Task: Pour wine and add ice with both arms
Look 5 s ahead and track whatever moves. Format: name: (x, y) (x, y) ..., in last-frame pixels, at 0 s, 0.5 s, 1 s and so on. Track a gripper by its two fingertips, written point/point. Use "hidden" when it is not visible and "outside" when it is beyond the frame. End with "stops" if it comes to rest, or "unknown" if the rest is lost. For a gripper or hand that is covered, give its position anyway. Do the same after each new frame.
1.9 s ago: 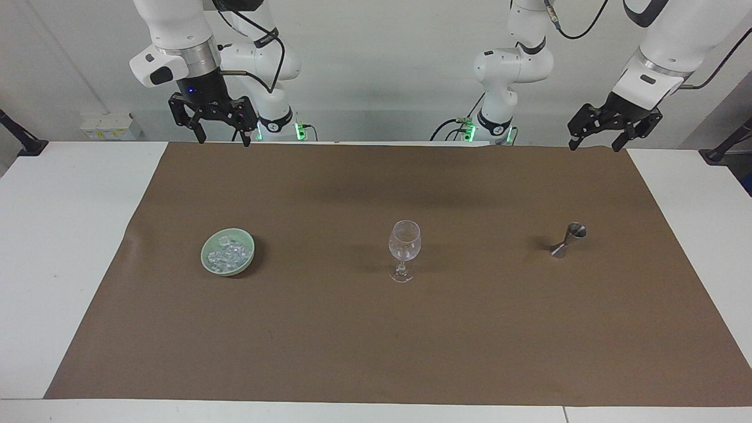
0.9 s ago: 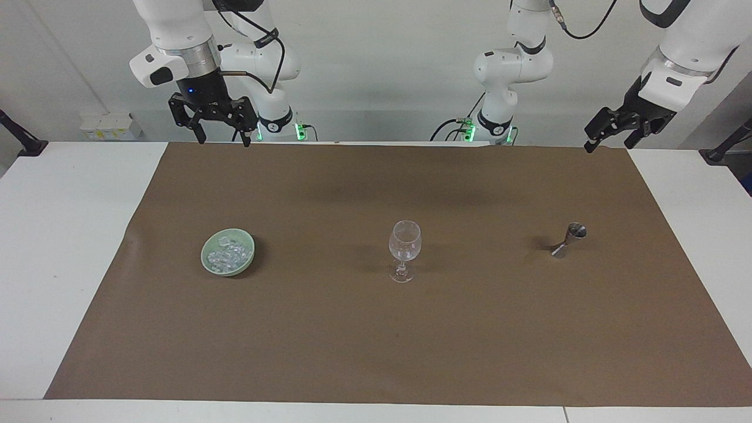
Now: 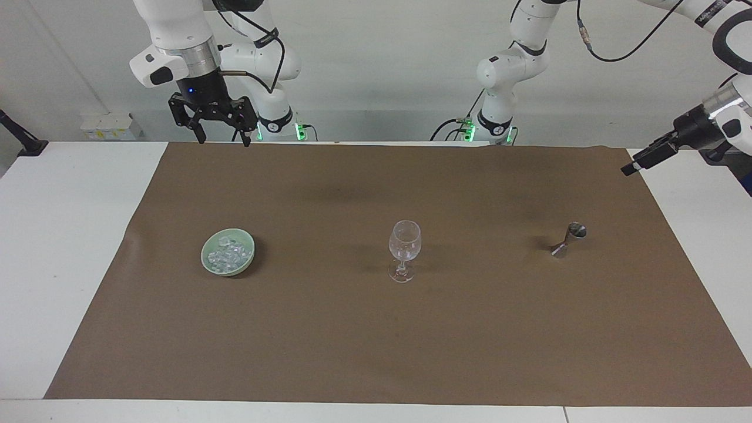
right gripper: (624, 173)/(635, 161) (627, 188)/(625, 168) (629, 200)/(616, 176) (625, 219)/(609, 193) (620, 223)/(602, 196) (614, 224)/(595, 196) (616, 229)/(595, 200) (605, 240)/(586, 210) (594, 245)/(576, 216) (587, 249)/(570, 220) (582, 253)/(564, 224)

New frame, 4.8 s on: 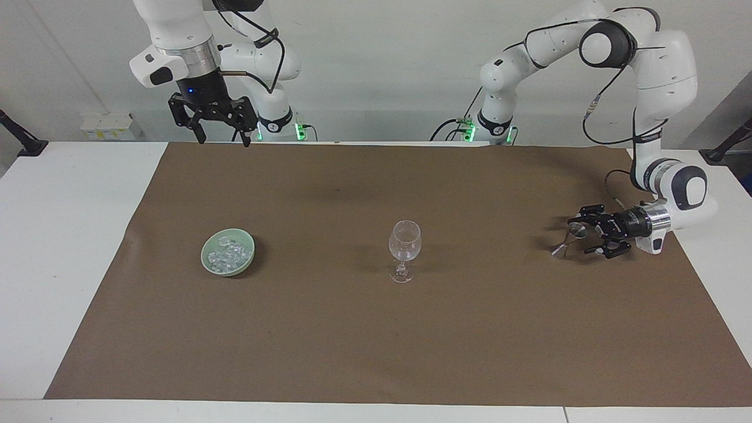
right gripper: (584, 251)/(566, 222) (579, 255)/(562, 226) (577, 258)/(559, 229) (575, 259)/(559, 229) (573, 259)/(558, 230) (571, 258)/(557, 231) (568, 254)/(557, 232) (567, 252)/(558, 234) stops

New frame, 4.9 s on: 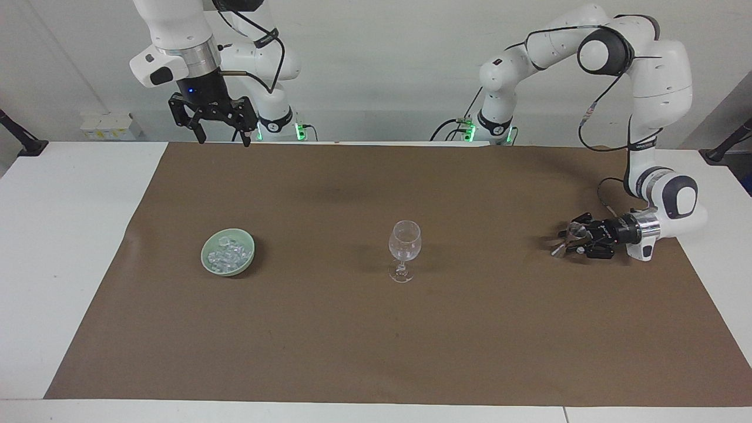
steel jigger: (568, 241) (568, 241) (568, 240) (568, 239) (568, 239) (569, 240) (571, 242) (572, 245) (570, 249) (557, 254) (538, 254)
right gripper: (565, 249)/(558, 234) (565, 248)/(559, 235) (564, 247)/(559, 236) (563, 245)/(560, 237) (563, 244)/(560, 237) (565, 246)/(562, 239) (567, 249)/(565, 241) (569, 252)/(566, 245) (566, 257)/(562, 250) (554, 263)/(551, 255) (536, 263)/(533, 255)

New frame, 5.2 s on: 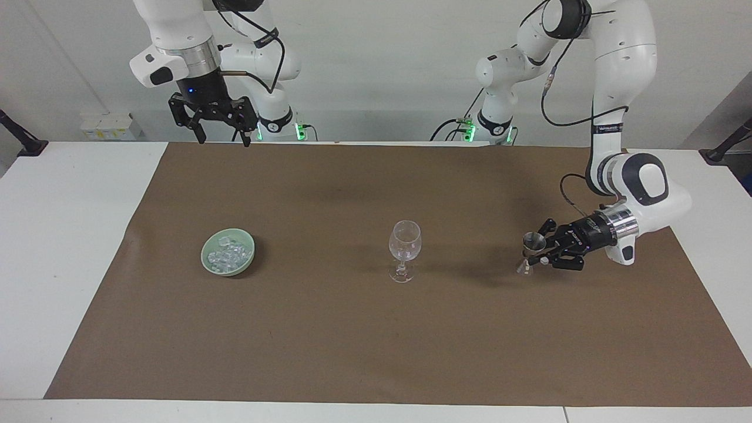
steel jigger: (530, 253) (513, 245) (489, 242) (475, 241) (464, 238) (453, 235) (446, 232) (441, 229) stops
right gripper: (528, 261)/(524, 254) (514, 254)/(510, 248) (492, 250)/(487, 244) (479, 249)/(475, 243) (469, 246)/(465, 240) (459, 242)/(455, 236) (452, 238)/(448, 232) (446, 236)/(443, 230) stops

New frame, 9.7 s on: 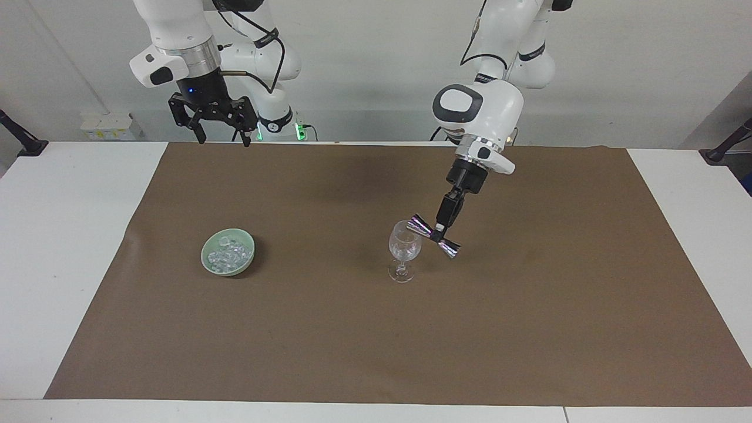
steel jigger: (434, 236) (429, 236) (428, 237) (426, 237) (425, 235) (436, 235) (498, 219) (540, 211) (552, 216) (560, 224) (566, 233)
right gripper: (435, 241)/(437, 236) (430, 241)/(434, 236) (428, 241)/(434, 237) (427, 241)/(432, 237) (427, 240)/(430, 236) (437, 240)/(439, 236) (500, 225)/(499, 220) (541, 218)/(539, 212) (551, 223)/(548, 216) (558, 231)/(554, 224) (564, 240)/(560, 233)

